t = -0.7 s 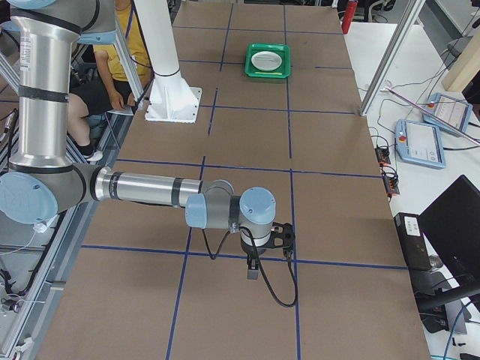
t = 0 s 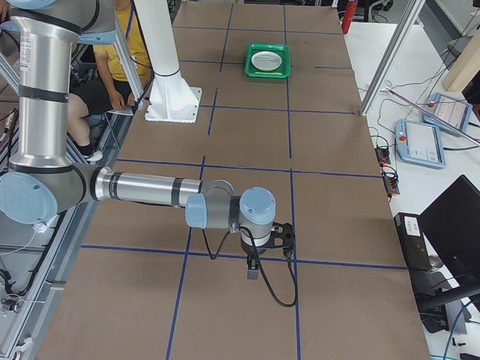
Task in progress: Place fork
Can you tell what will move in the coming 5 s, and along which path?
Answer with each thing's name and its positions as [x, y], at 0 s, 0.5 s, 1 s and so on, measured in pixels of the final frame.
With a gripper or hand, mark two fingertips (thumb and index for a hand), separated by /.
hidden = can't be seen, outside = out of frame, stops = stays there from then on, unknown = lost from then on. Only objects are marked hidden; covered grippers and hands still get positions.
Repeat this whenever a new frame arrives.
pale plastic fork: [265, 60] [265, 60] [265, 60] [265, 60] [265, 60] [265, 60] [265, 60] [265, 60] [265, 60] [267, 54] [269, 48]
right gripper: outside outside outside [273, 45]/[273, 42] [269, 53]/[269, 51] [266, 60]/[266, 58] [266, 60]/[266, 58] [265, 61]/[265, 59] [265, 60]/[265, 59] [266, 55]/[266, 53] [269, 49]/[269, 47]
hand on the left: [123, 105]/[121, 110] [122, 106]/[119, 111] [121, 107]/[118, 112] [120, 108]/[117, 112] [120, 108]/[118, 112] [121, 107]/[119, 112] [121, 105]/[119, 111] [121, 104]/[119, 109] [121, 102]/[119, 107] [117, 92]/[116, 97] [111, 76]/[111, 82]
hand on the right: [128, 102]/[131, 106] [120, 91]/[121, 96] [112, 80]/[110, 86] [108, 77]/[106, 83] [110, 84]/[109, 90] [112, 88]/[111, 94] [112, 84]/[111, 90] [112, 79]/[112, 85] [112, 77]/[110, 83] [110, 68]/[108, 74] [106, 59]/[103, 65]

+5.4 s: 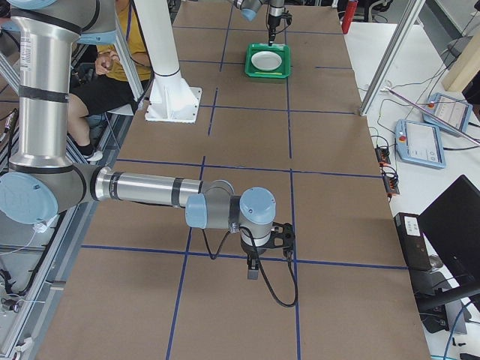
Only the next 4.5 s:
right gripper: [270, 46]/[270, 44] [271, 48]/[271, 47] [271, 44]/[271, 42] [270, 38]/[270, 36] [270, 32]/[270, 30] outside outside outside outside outside
hand on the left: [107, 66]/[109, 72] [104, 55]/[108, 61] [104, 54]/[108, 59] [105, 55]/[109, 60] [105, 55]/[109, 60] [105, 55]/[109, 60] [105, 55]/[109, 60] [105, 56]/[109, 61] [105, 57]/[109, 63] [105, 59]/[108, 65]

